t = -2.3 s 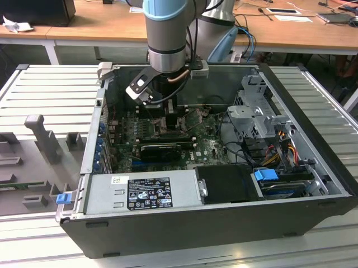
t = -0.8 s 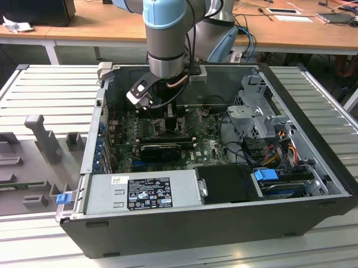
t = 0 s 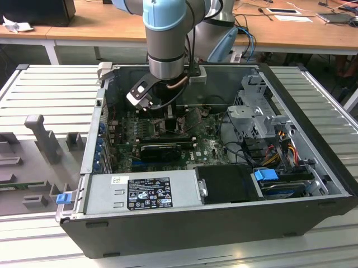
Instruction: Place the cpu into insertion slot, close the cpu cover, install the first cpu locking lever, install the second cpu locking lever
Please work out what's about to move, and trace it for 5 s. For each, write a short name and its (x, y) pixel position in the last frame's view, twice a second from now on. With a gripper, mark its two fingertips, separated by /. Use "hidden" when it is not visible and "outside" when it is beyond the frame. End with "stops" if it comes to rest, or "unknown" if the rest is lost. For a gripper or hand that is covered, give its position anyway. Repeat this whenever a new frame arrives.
gripper: (170, 134)/(169, 123) (170, 134)/(169, 123) (170, 134)/(169, 123) (170, 134)/(169, 121) (170, 132)/(169, 119) (170, 129)/(170, 121) (170, 124)/(170, 124) stops

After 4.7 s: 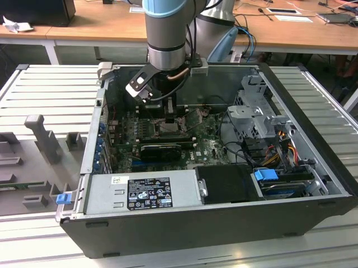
gripper: (170, 123)/(170, 123) (171, 123)/(171, 123) (173, 123)/(173, 123) (174, 123)/(174, 123) (174, 123)/(174, 122) (174, 122)/(174, 122) (174, 122)/(174, 121) (174, 121)/(174, 120) (174, 117)/(174, 117) (176, 116)/(175, 115) (176, 114)/(176, 114)

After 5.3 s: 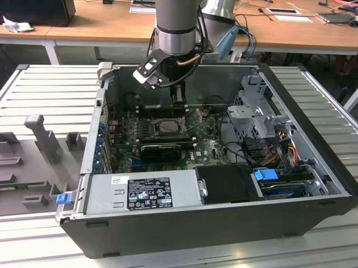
gripper: (177, 114)/(177, 114) (178, 113)/(178, 113) (180, 112)/(180, 112) (183, 112)/(183, 112) (187, 112)/(187, 112) (193, 112)/(193, 112) (197, 114)/(197, 113) (200, 114)/(200, 114) (204, 114)/(204, 114) (208, 114)/(208, 114) (209, 117)/(209, 117)

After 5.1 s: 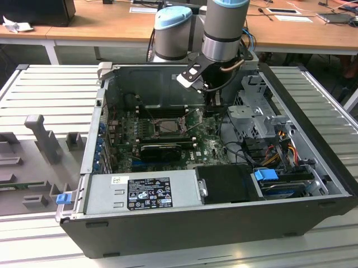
gripper: (208, 117)/(208, 117) (206, 117)/(206, 117) (205, 117)/(205, 116) (205, 117)/(205, 116) (203, 117)/(203, 116) (202, 117)/(202, 116) stops

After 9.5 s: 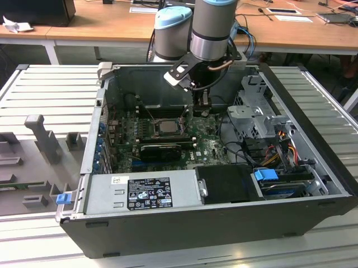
metal CPU socket cover: (185, 117) (185, 117) (184, 116) (183, 116) (183, 116) (178, 119) (174, 122) (169, 126) stops
gripper: (196, 117)/(196, 117) (196, 117)/(196, 117) (195, 117)/(195, 117) (194, 117)/(194, 117) (192, 117)/(192, 117) (188, 117)/(187, 117) (186, 120)/(186, 120) (182, 121)/(182, 121) (176, 122)/(176, 122) (171, 122)/(171, 122) (169, 122)/(169, 122)

